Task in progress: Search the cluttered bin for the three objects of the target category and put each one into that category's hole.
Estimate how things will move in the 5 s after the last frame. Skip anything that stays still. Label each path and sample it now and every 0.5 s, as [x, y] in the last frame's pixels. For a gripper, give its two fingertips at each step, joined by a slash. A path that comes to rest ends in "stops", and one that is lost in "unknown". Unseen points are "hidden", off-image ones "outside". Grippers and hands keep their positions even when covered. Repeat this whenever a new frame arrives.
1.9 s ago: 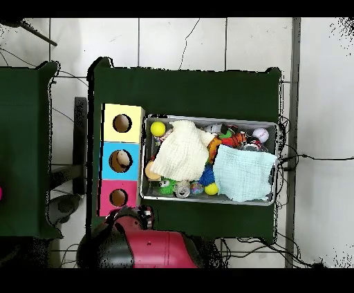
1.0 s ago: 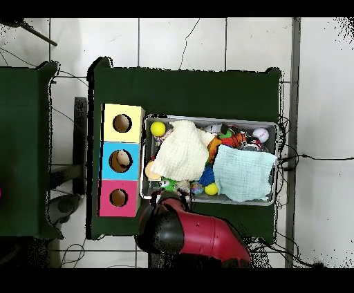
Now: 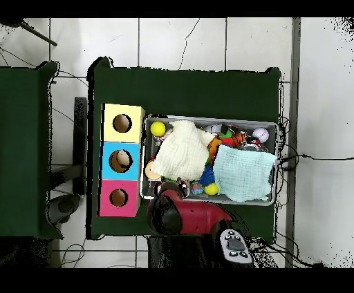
cream cloth: [182, 151] [182, 151] [182, 151] [182, 151] [182, 151] [182, 151] [182, 151] [182, 151] [182, 146] [183, 144] [190, 146]
gripper: [167, 179]/[178, 178] [178, 180]/[188, 179] [178, 177]/[188, 176] [179, 172]/[190, 171] [182, 168]/[194, 166] [182, 161]/[193, 160] [181, 160]/[192, 159] [180, 154]/[191, 153] [181, 142]/[190, 140] [186, 140]/[186, 140] [199, 142]/[199, 142]

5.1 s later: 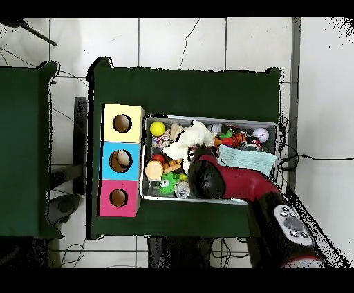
cream cloth: [192, 146] [218, 149] [219, 147] [224, 148] [233, 148] [233, 151] [237, 151] stops
gripper: [204, 144]/[204, 144] [224, 145]/[224, 145] [224, 143]/[224, 143] [228, 144]/[228, 144] [241, 146]/[241, 146] [239, 149]/[250, 148] [225, 146]/[237, 144] [197, 147]/[208, 143] [177, 155]/[188, 150] [175, 166]/[185, 161] [183, 174]/[193, 171]

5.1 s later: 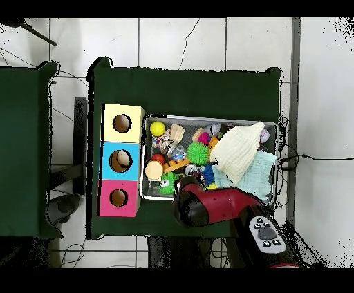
gripper: [185, 175]/[195, 172] [189, 169]/[199, 166] [187, 164]/[198, 161] [175, 164]/[185, 162] [171, 168]/[181, 166] [174, 168]/[184, 166] [176, 167]/[186, 165] [177, 165]/[187, 163] [177, 161]/[187, 159] [176, 158]/[186, 157] [175, 157]/[185, 156]

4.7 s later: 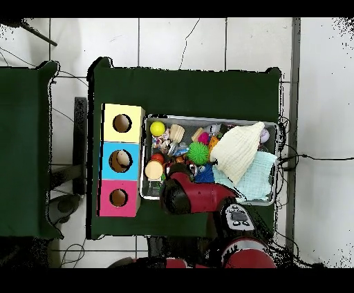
gripper: [175, 158]/[185, 156] [175, 157]/[185, 155] [176, 155]/[186, 153] [181, 148]/[192, 147] [202, 141]/[213, 143] [204, 142]/[214, 145] [186, 149]/[196, 153] [183, 155]/[192, 160] [187, 154]/[196, 159] [188, 152]/[197, 158] [184, 154]/[191, 161]

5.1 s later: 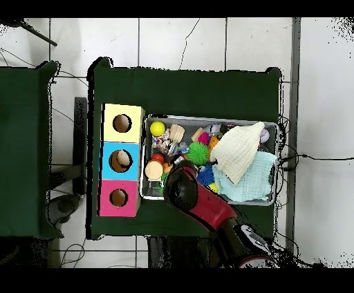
gripper: [182, 154]/[190, 161] [178, 155]/[185, 162] [177, 155]/[183, 163] [178, 156]/[185, 164] [180, 157]/[186, 165] [179, 157]/[185, 165] [175, 153]/[182, 160] [175, 151]/[182, 158] [178, 151]/[185, 158] [181, 151]/[188, 159] [183, 151]/[189, 159]

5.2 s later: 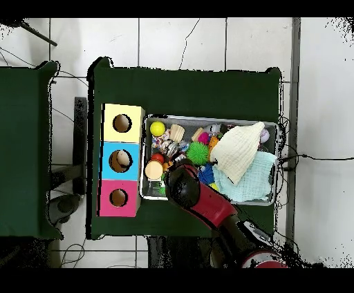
gripper: [182, 152]/[189, 160] [182, 153]/[188, 160] [182, 151]/[189, 159] [182, 149]/[188, 156] [183, 145]/[189, 153] [184, 141]/[191, 149] [184, 142]/[190, 150] [182, 143]/[189, 150] [181, 144]/[188, 151] [180, 145]/[187, 153] [178, 148]/[185, 155]

